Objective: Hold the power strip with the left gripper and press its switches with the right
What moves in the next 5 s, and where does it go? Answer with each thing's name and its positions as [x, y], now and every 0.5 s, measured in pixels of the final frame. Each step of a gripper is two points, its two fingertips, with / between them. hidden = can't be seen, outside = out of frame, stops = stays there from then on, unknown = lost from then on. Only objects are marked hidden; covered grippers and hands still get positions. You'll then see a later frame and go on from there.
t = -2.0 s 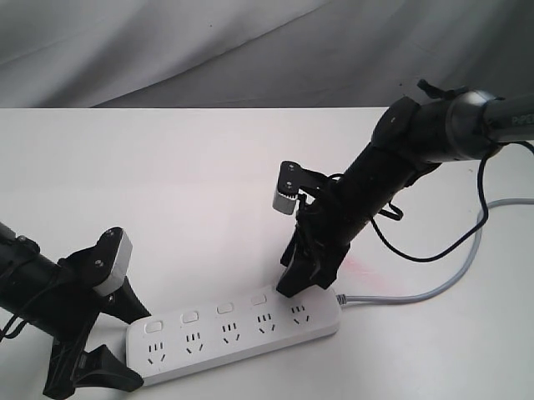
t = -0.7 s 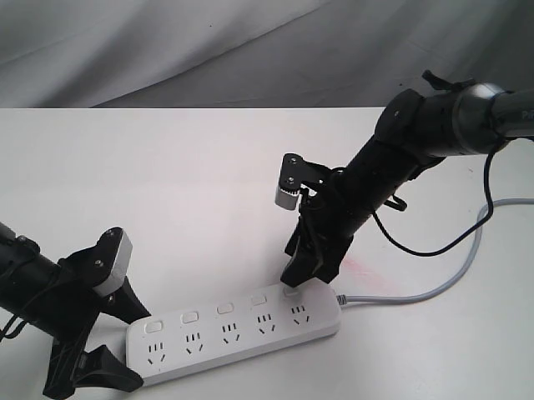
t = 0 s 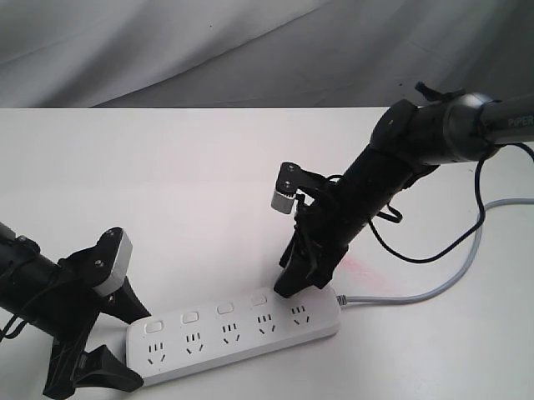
robot's right gripper: [284, 296]/[288, 271] [292, 296]/[297, 271] [285, 286]/[291, 262] [282, 284]/[289, 259] [282, 283]/[289, 259] [291, 275]/[300, 251] [297, 188]/[307, 163] [331, 71]/[331, 71] outside stops

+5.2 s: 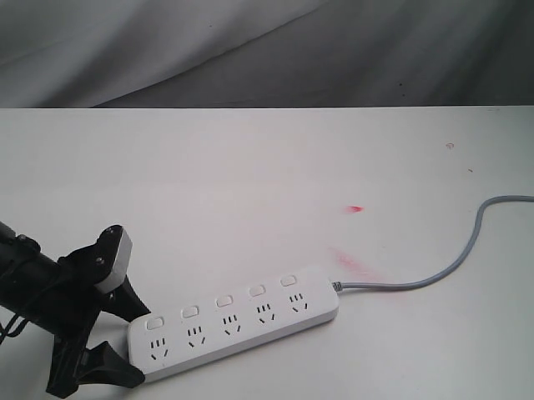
robot's left gripper: [146, 319]/[144, 373] [146, 319]/[144, 373] [146, 319]/[144, 373] [146, 319]/[144, 373] [146, 319]/[144, 373] [146, 319]/[144, 373] [146, 319]/[144, 373] [146, 319]/[144, 373] [145, 310]/[144, 377] [117, 223]/[121, 270] [44, 151]/[45, 153]

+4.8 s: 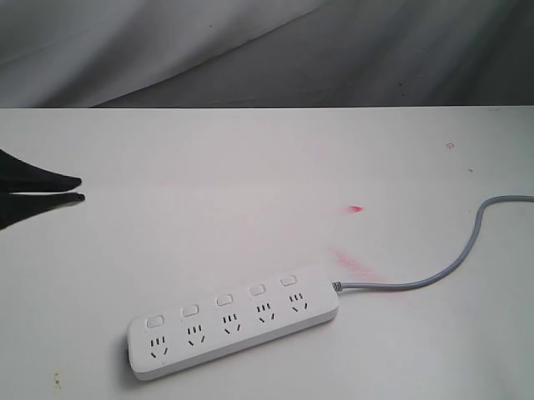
robot's left gripper: [73, 169]/[76, 181] outside outside outside outside outside outside outside outside stops

